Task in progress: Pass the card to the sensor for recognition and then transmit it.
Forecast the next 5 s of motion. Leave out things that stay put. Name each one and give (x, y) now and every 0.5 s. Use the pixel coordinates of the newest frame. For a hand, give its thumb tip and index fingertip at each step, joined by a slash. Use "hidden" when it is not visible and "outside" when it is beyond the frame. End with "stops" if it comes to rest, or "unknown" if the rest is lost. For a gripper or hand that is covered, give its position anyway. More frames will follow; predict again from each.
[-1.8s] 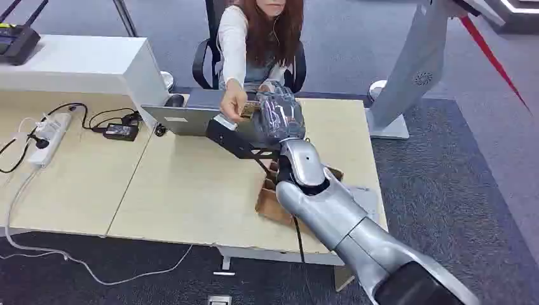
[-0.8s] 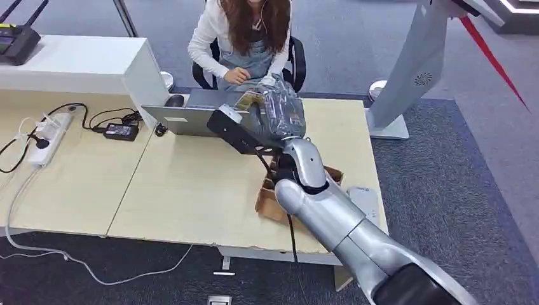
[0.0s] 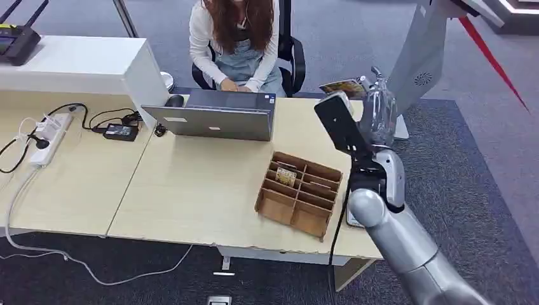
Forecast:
yellow printed card: (342, 88) (375, 117) (368, 144) (360, 172) (355, 181) (359, 189) (362, 192) (367, 196) (379, 209) (386, 215) (391, 179)
five-fingered robot hand: (354, 93)/(358, 80) (388, 123)/(392, 111) (378, 150)/(383, 139) (367, 178)/(374, 168) (361, 186)/(369, 176) (363, 193)/(371, 185) (366, 196)/(374, 188) (370, 201)/(379, 193) (381, 214)/(390, 209) (387, 221)/(396, 216) (392, 184)/(402, 181)
human hand on the left: (236, 85)/(238, 91) (249, 83)/(253, 90) stops

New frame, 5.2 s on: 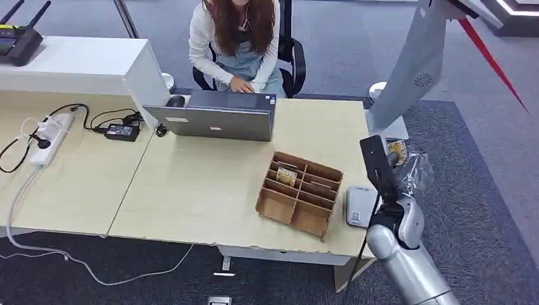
yellow printed card: (392, 153) (403, 103) (318, 40) (247, 59) (227, 74) (221, 51) hidden hidden hidden hidden hidden
five-fingered robot hand: (393, 158)/(403, 155) (403, 107)/(416, 99) (326, 43)/(339, 25) (254, 62)/(263, 45) (232, 80)/(238, 63) (228, 86)/(234, 50) (246, 107)/(258, 60) (270, 133)/(289, 78) (286, 150)/(310, 94) (296, 169)/(322, 119) (301, 178)/(328, 131)
human hand on the left: (249, 85)/(253, 93) (252, 69)/(259, 62) (291, 50)/(296, 45) (237, 60)/(240, 69) (221, 74)/(224, 86) (216, 56)/(224, 63) (221, 62)/(228, 68) (230, 75)/(233, 82) (234, 83)/(235, 90) stops
human hand on the right: (246, 88)/(242, 93) (248, 88)/(245, 93) (259, 88)/(257, 94) outside outside outside outside outside (239, 86)/(237, 91) stops

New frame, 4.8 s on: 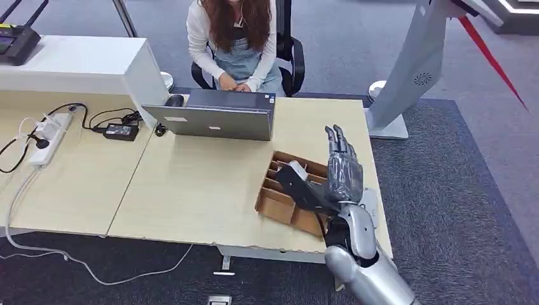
five-fingered robot hand: (301, 175)/(327, 127) (302, 183)/(329, 137) (301, 185)/(322, 146) (301, 185)/(308, 162) (296, 188)/(307, 161) (293, 191)/(306, 161) (303, 188)/(313, 160) (311, 185)/(319, 160) (314, 186)/(321, 164) (315, 190)/(320, 168) (316, 193)/(322, 171)
human hand on the left: (235, 82)/(236, 88) (235, 82)/(236, 88) (235, 82)/(236, 88) (235, 82)/(236, 88) (235, 82)/(236, 88) (235, 82)/(236, 88) (235, 82)/(236, 88) (235, 82)/(236, 88) (240, 75)/(241, 82) (262, 60)/(269, 66) (255, 66)/(260, 71)

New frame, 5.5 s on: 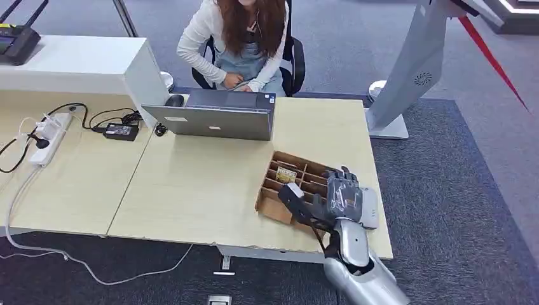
pale printed card: (320, 185) (319, 185) (318, 185) (317, 184) (314, 167) (306, 132) (296, 93) (286, 53) (265, 52) (243, 74) (236, 83)
five-fingered robot hand: (317, 195)/(325, 174) (319, 192)/(325, 175) (319, 189)/(323, 177) (318, 189)/(321, 178) (314, 170)/(317, 161) (306, 136)/(308, 127) (298, 101)/(296, 90) (289, 66)/(284, 52) (270, 65)/(263, 51) (246, 84)/(240, 73) (238, 93)/(235, 80)
human hand on the left: (241, 78)/(241, 83) (241, 78)/(241, 83) (241, 78)/(241, 83) (242, 78)/(242, 83) (242, 78)/(242, 83) (244, 70)/(245, 75) (247, 56)/(251, 63) (250, 43)/(256, 51) (251, 46)/(252, 61) (250, 63)/(236, 77) (244, 72)/(231, 85)

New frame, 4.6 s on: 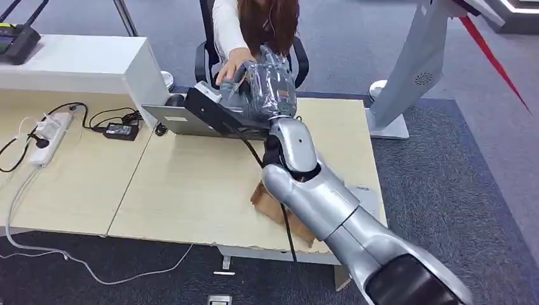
pale printed card: (238, 79) (236, 84) (222, 60) (219, 13) hidden hidden hidden hidden hidden hidden hidden
five-fingered robot hand: (241, 88)/(235, 78) (238, 94)/(235, 80) (231, 97)/(236, 67) (223, 97)/(234, 45) (233, 112)/(254, 59) (286, 163)/(330, 123) (316, 167)/(356, 129) (335, 172)/(378, 133) (336, 176)/(388, 134) (332, 179)/(385, 132) (319, 185)/(372, 133)
human hand on the left: (250, 67)/(232, 81) (243, 74)/(230, 86) (236, 61)/(221, 58) (237, 39)/(228, 23) (244, 83)/(246, 89) stops

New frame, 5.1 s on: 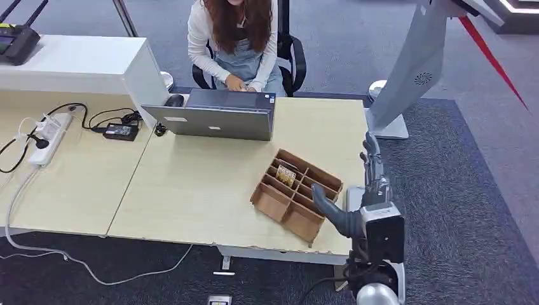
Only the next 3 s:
five-fingered robot hand: (316, 186)/(369, 133) (311, 188)/(361, 133) (301, 188)/(345, 135) (292, 188)/(329, 136) (292, 187)/(326, 141) (299, 182)/(336, 139) (308, 177)/(349, 136)
human hand on the left: (243, 84)/(245, 90) (243, 84)/(245, 90) (243, 84)/(245, 90) (243, 84)/(245, 90) (243, 84)/(245, 90) (232, 78)/(231, 84) (216, 67)/(211, 75)

